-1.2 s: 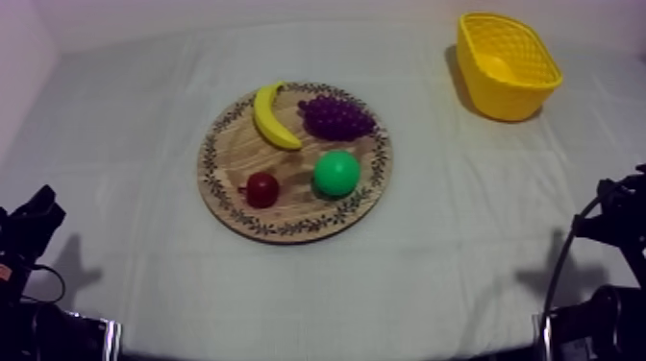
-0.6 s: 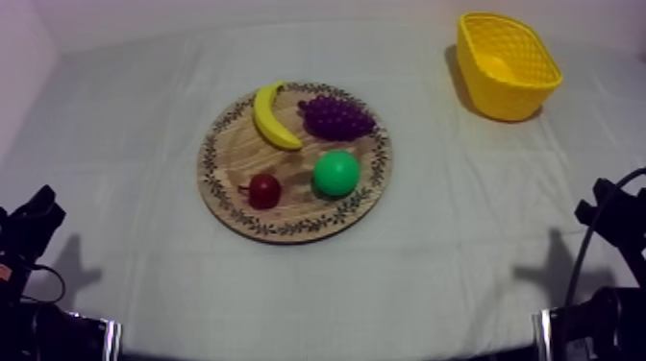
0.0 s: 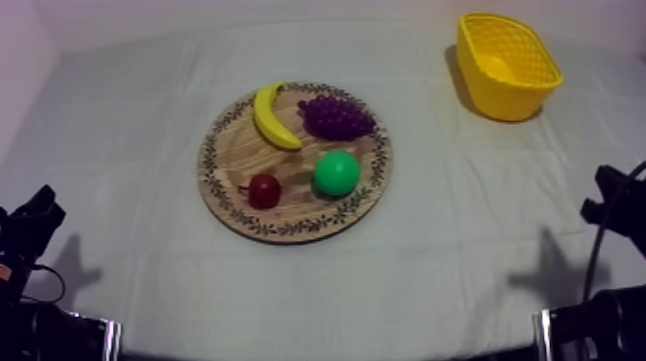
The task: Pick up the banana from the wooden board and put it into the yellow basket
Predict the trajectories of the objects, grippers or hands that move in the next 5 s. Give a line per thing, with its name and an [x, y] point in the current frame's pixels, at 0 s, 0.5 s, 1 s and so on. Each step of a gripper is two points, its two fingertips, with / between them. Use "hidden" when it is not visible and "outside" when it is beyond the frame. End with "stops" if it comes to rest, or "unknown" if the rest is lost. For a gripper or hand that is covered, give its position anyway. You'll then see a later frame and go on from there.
yellow banana: [273, 119] [273, 119] [273, 119] [273, 119] [273, 119] [273, 119] [273, 119] [273, 119] [271, 121] [271, 117] [281, 87]
robot's right gripper: [602, 171]/[602, 171] [586, 66]/[587, 66] outside [375, 3]/[382, 3] [296, 68]/[303, 66] [253, 103]/[284, 93] [238, 112]/[303, 88] [243, 117]/[296, 94] [244, 128]/[289, 109] [248, 124]/[271, 114] [254, 99]/[272, 90]

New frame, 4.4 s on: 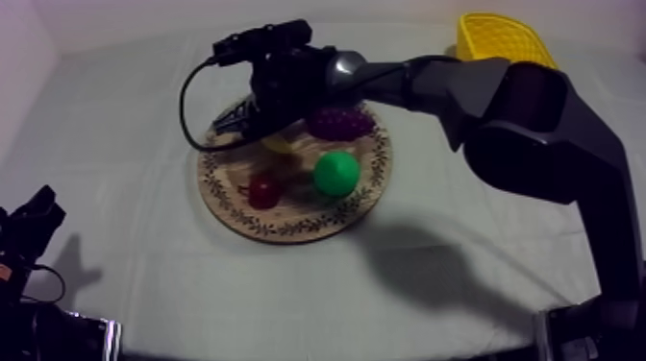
yellow banana: [268, 123] [279, 93] [337, 45] [450, 6] [540, 21] [537, 43] [518, 56] [505, 67] [500, 73] stops
robot's right gripper: [248, 129]/[274, 117] [253, 109]/[271, 101] [299, 32]/[319, 26] outside [543, 1]/[559, 2] [528, 24]/[544, 25] [503, 40]/[523, 41] [520, 35]/[525, 36] [563, 58]/[564, 58] [586, 147]/[587, 147] [585, 191]/[586, 191]

